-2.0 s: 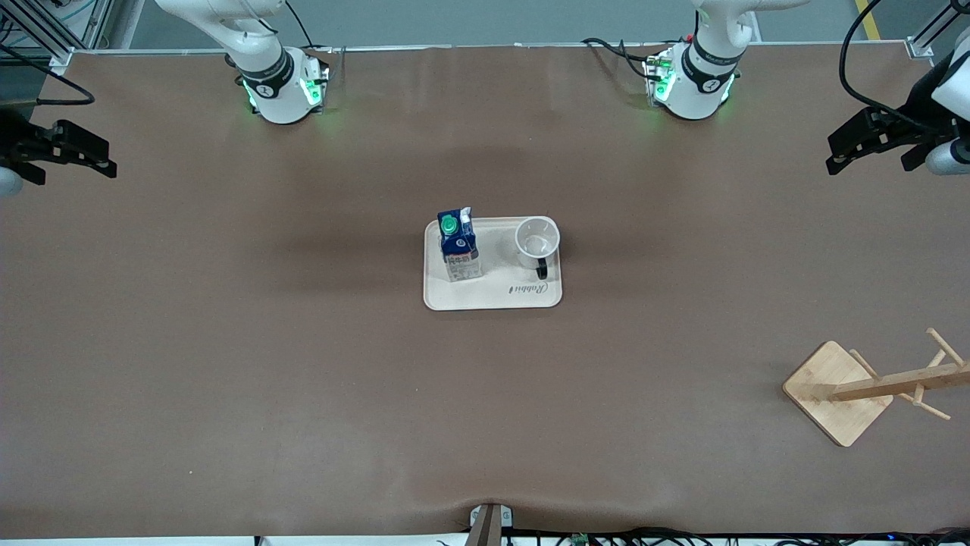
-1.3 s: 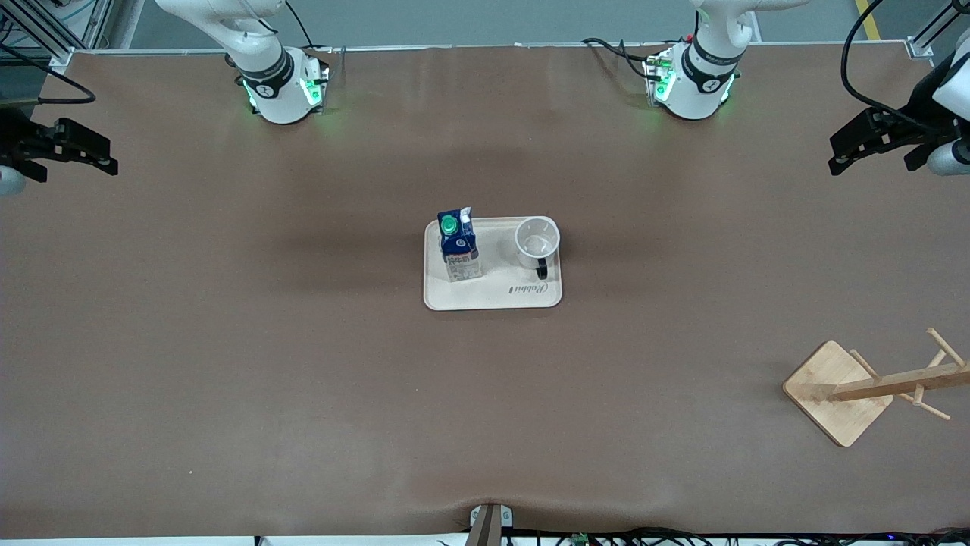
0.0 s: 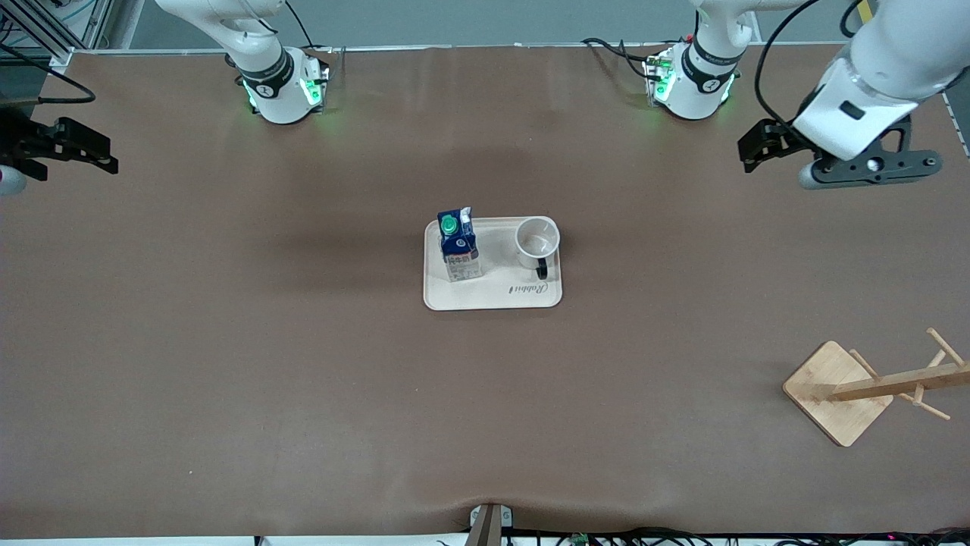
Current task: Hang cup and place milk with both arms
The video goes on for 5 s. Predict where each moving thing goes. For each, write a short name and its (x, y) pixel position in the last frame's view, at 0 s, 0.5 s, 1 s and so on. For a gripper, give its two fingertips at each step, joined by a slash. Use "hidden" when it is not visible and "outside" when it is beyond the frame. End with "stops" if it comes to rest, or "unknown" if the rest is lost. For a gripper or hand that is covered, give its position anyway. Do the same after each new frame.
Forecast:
white smiley mug: (537, 243) (537, 243) (537, 243) (537, 243) (537, 243) (537, 243) (537, 243) (537, 243) (537, 243) (537, 246) (546, 261)
robot's left gripper: (750, 167)/(814, 163) (705, 159)/(768, 153) (674, 154)/(735, 145) (599, 179)/(652, 166) (548, 193)/(595, 179) (519, 210)/(562, 195) (500, 225)/(542, 211) (521, 238)/(562, 222) (536, 232)/(574, 217) (542, 237)/(568, 227) (554, 243)/(558, 241)
robot's right gripper: (48, 174)/(114, 167) (49, 174)/(114, 167) (48, 174)/(114, 167) (44, 174)/(109, 169) (45, 175)/(111, 170) (77, 188)/(136, 176) (95, 206)/(150, 189) (99, 216)/(151, 201) (123, 223)/(173, 212) (176, 216)/(227, 209) (197, 208)/(248, 207)

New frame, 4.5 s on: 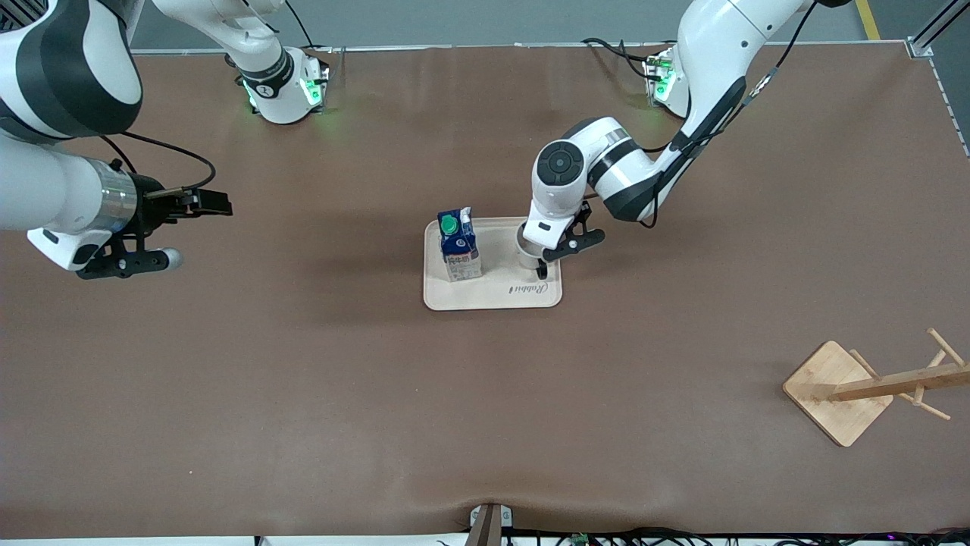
white smiley mug: (537, 246) (546, 261) (555, 277) (630, 274) (753, 251) (840, 251) (878, 266) (907, 289) (917, 295) (923, 296) (922, 303)
robot's left gripper: (542, 237)/(568, 227) (554, 243)/(558, 241) (569, 263)/(572, 262) (652, 267)/(655, 266) (782, 245)/(786, 245) (869, 247)/(873, 247) (909, 272)/(913, 273) (942, 294)/(946, 295) (953, 299)/(957, 300) stops
robot's right gripper: (176, 216)/(227, 209) (197, 208)/(248, 207) (266, 195)/(319, 198) (334, 223)/(384, 221) (375, 229)/(424, 225) (413, 220)/(461, 212) (410, 222)/(457, 215) (411, 230)/(457, 225) (419, 235)/(464, 230) (431, 237)/(475, 230) (442, 233)/(470, 230)

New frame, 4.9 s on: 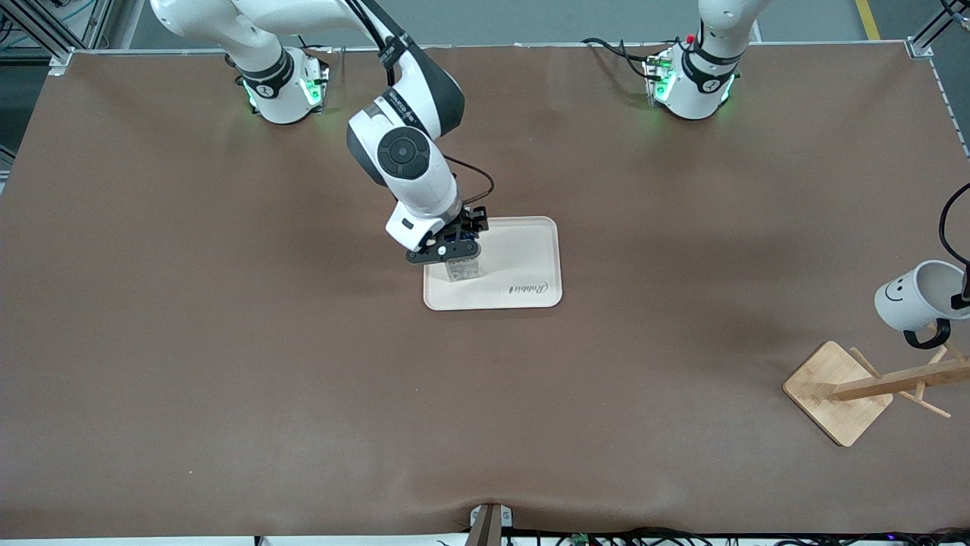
white smiley mug: (923, 299) (919, 314) (916, 329) (912, 344) stops
blue and white milk carton: (459, 246) (395, 254) (331, 262) (267, 270) (244, 269) (221, 268) (201, 267) stops
robot's left gripper: (957, 304)/(961, 305) (940, 300)/outside (908, 276)/(964, 288) (882, 245)/(942, 250) (854, 243)/(915, 242) (859, 242)/(923, 240) (815, 231)/(884, 225) (833, 204)/(904, 194) (859, 179)/(931, 169) (851, 177)/(923, 168) (835, 181)/(905, 174)
robot's right gripper: (439, 239)/(475, 234) (431, 220)/(456, 218) (356, 232)/(382, 236) (236, 262)/(261, 267) (165, 270)/(190, 273) (175, 271)/(198, 272) (171, 261)/(194, 261) (165, 258)/(198, 257) (150, 259)/(192, 259) (113, 270)/(163, 267) (70, 289)/(137, 279)

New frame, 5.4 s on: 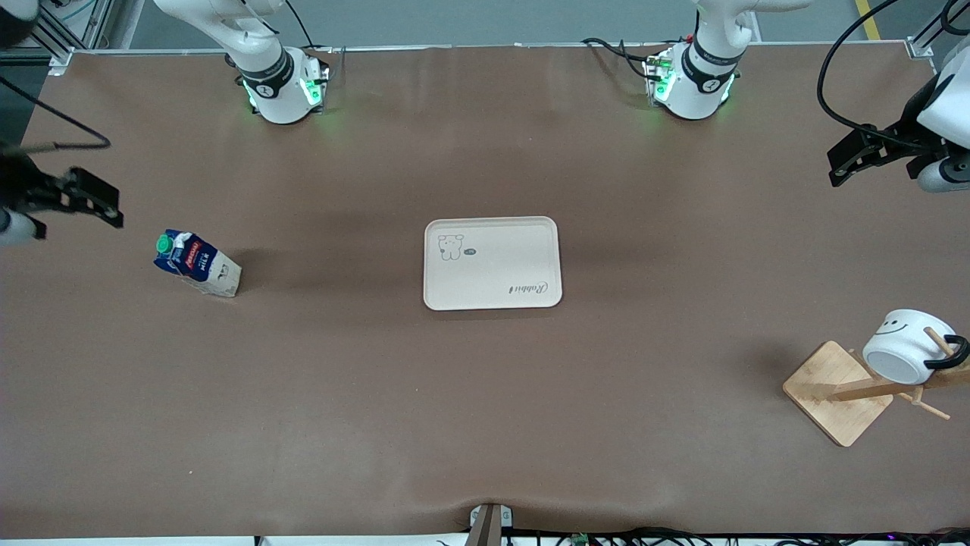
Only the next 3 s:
robot's right gripper: (44, 229)/(116, 219) (47, 170)/(113, 163) (43, 173)/(108, 166) stops

